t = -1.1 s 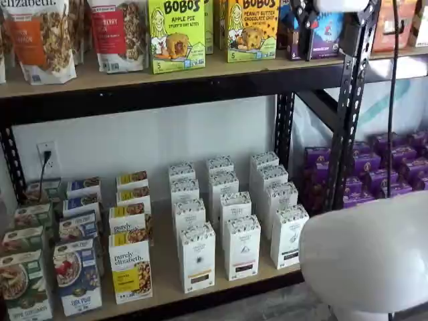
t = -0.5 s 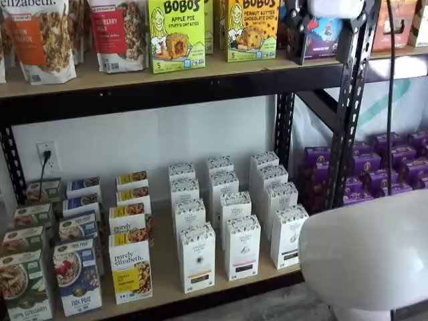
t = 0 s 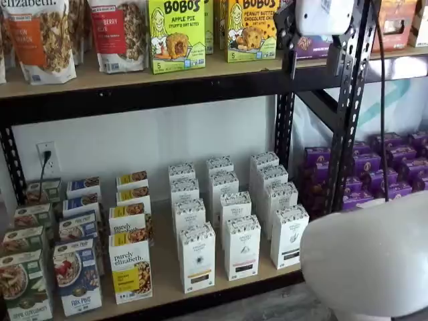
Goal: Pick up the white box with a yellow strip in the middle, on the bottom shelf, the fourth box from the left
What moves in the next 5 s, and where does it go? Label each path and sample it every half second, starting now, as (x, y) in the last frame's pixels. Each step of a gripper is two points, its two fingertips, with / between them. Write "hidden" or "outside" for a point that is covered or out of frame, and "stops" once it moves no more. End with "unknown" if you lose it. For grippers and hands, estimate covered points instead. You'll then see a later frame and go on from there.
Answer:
gripper: (289, 73)/(330, 71) (272, 93)/(311, 89) (252, 118)/(290, 112) (234, 143)/(270, 138) (226, 160)/(261, 153) (216, 175)/(249, 168) (206, 189)/(238, 182) (205, 193)/(235, 185) (201, 199)/(230, 191) (197, 206)/(224, 199) (192, 215)/(219, 208)

